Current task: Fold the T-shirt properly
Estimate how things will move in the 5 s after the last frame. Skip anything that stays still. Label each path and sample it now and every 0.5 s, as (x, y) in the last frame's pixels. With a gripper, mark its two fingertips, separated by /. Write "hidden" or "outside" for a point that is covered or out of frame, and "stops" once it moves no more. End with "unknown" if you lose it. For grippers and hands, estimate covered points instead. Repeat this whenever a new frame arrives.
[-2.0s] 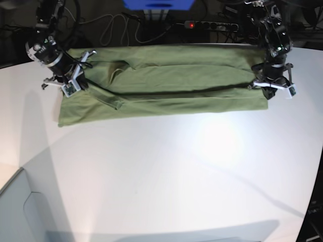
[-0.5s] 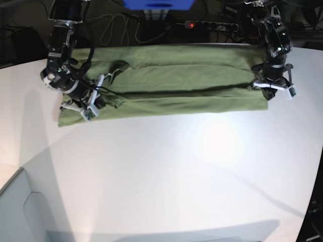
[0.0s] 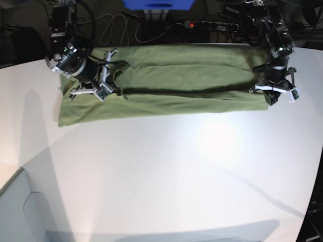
robot's left gripper: (280, 101)/(280, 101) (278, 97)/(277, 97) (279, 97)/(278, 97) (278, 96)/(277, 96) (279, 93)/(276, 95) (283, 94)/(275, 99) (284, 107)/(276, 111) (283, 100)/(273, 103) (281, 100)/(270, 103) (274, 99)/(263, 102) (270, 99)/(261, 101)
robot's right gripper: (110, 91)/(110, 92) (109, 113)/(108, 113) (119, 94)/(118, 94) stops

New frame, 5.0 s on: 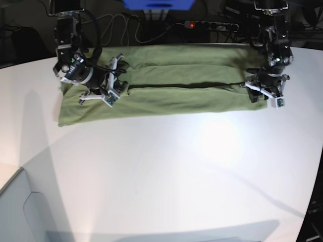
robot's left gripper: (270, 99)/(261, 101) (277, 99)/(268, 101) (273, 98)/(264, 100) (271, 96)/(266, 98) (276, 95)/(263, 99) (272, 96)/(265, 98) (269, 96)/(269, 96) (277, 89)/(276, 89) (275, 81)/(275, 81) (291, 106)/(283, 109) (268, 115)/(262, 114)
robot's right gripper: (118, 95)/(117, 95) (118, 95)/(117, 95) (118, 95)/(118, 95) (118, 95)/(118, 95) (118, 95)/(118, 95) (118, 95)/(118, 95) (118, 95)/(118, 95) (118, 95)/(117, 96) (118, 97)/(117, 97) (119, 102)/(118, 103) (119, 99)/(118, 99)

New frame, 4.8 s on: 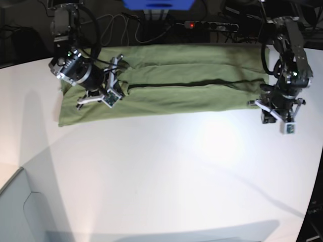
robot's left gripper: (278, 121)/(273, 122) (268, 111)/(268, 111) (262, 98)/(262, 98) (265, 106)/(265, 106) (276, 104)/(276, 104) (287, 98)/(287, 98) (291, 90)/(291, 90) (295, 85)/(294, 85) (292, 74)/(280, 78) (281, 74)/(269, 80) (279, 73)/(268, 80)

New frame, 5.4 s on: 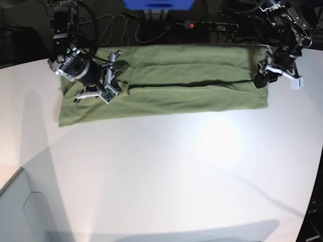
green T-shirt: (163, 81) (163, 81) (165, 82) (161, 85) (148, 84) (139, 83) (136, 83) (133, 83) stops
robot's left gripper: (274, 77)/(264, 83) (265, 79)/(262, 80) (269, 85)/(268, 86) (263, 105)/(262, 105) (213, 104)/(211, 104) (170, 98)/(169, 97) (153, 97)/(151, 96) (146, 99)/(145, 98) (146, 102)/(144, 101) (141, 108)/(129, 100) (193, 105)/(186, 103)
robot's right gripper: (116, 96)/(115, 96) (116, 96)/(115, 97) (116, 96)/(115, 97) (106, 100)/(106, 101) stops

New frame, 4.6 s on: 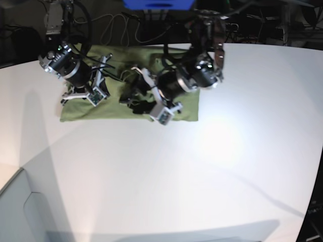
green T-shirt: (132, 84) (132, 84) (132, 84) (132, 84) (132, 84) (132, 84) (132, 84) (132, 83) (144, 85) (160, 92) (167, 87)
robot's left gripper: (146, 113)/(134, 105) (187, 100)/(187, 100) (136, 79)/(136, 79) (160, 92)/(160, 92) (256, 105)/(256, 105) (257, 101)/(257, 101) (250, 94)/(250, 94) (231, 91)/(231, 91) (210, 93)/(210, 93) (202, 95)/(202, 95) (204, 94)/(204, 94)
robot's right gripper: (104, 101)/(103, 101) (104, 101)/(104, 101) (88, 106)/(87, 107) (79, 105)/(65, 112) (72, 88)/(53, 91) (75, 86)/(58, 86) (79, 84)/(71, 85) (75, 85)/(74, 85) (88, 106)/(87, 107) (156, 113)/(155, 114) (186, 103)/(185, 104)

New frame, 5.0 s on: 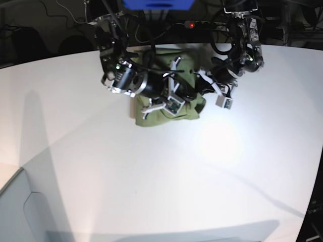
robot's left gripper: (204, 94)/(204, 94) (204, 94)/(204, 94) (207, 92)/(207, 92) (206, 92)/(206, 92) (206, 92)/(206, 92) (207, 92)/(207, 92) (216, 91)/(216, 91) (244, 95)/(244, 95) (251, 94)/(251, 94) (257, 93)/(257, 93) (265, 92)/(265, 92)
robot's right gripper: (186, 103)/(185, 104) (176, 120)/(175, 121) (181, 117)/(180, 117) (176, 108)/(175, 109) (184, 111)/(183, 112) (185, 105)/(183, 107) (171, 114)/(150, 131) (160, 104)/(141, 119) (152, 102)/(152, 103) (180, 74)/(179, 75) (193, 60)/(183, 75)

